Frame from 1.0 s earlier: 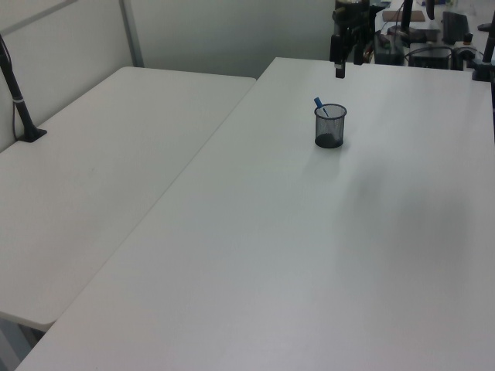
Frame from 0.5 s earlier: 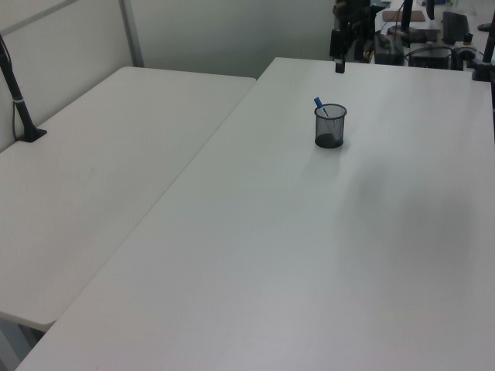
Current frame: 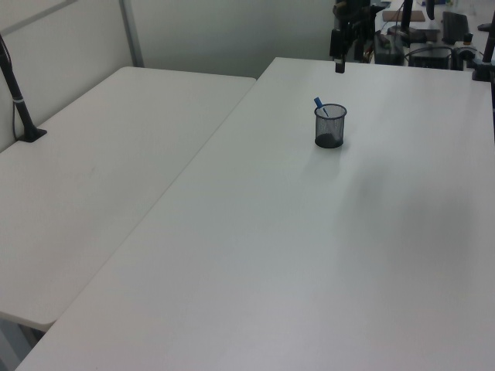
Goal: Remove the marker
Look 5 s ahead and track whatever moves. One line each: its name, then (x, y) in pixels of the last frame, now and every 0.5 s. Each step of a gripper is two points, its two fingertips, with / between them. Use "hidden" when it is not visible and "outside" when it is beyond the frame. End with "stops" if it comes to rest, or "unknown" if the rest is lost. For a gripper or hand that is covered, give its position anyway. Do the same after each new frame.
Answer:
blue and white marker: (327, 120) (327, 120) (327, 120) (327, 120) (327, 120) (327, 120) (327, 120) (326, 118) (322, 106) (328, 87) (339, 95)
gripper: (358, 61)/(341, 73) (358, 61)/(343, 73) (351, 65)/(335, 76) (332, 82)/(317, 93) (324, 91)/(311, 99) (321, 94)/(311, 101) (317, 101)/(312, 105) (316, 100)/(312, 103) (315, 84)/(311, 86) (319, 59)/(316, 61) (329, 61)/(327, 63)

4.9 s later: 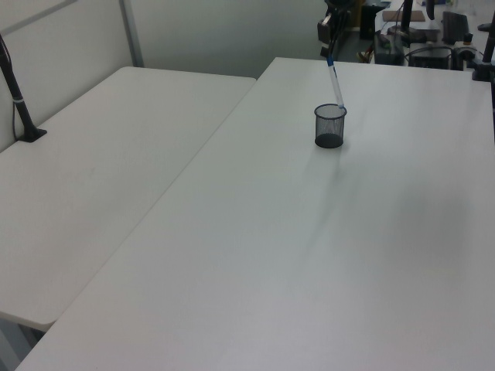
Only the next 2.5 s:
blue and white marker: (335, 82) (351, 131) (360, 179) (356, 196) (354, 207) (354, 206)
gripper: (327, 54)/(324, 56) (334, 104)/(332, 107) (337, 163)/(335, 166) (328, 164)/(321, 177) (348, 91)/(334, 109) (382, 56)/(366, 72)

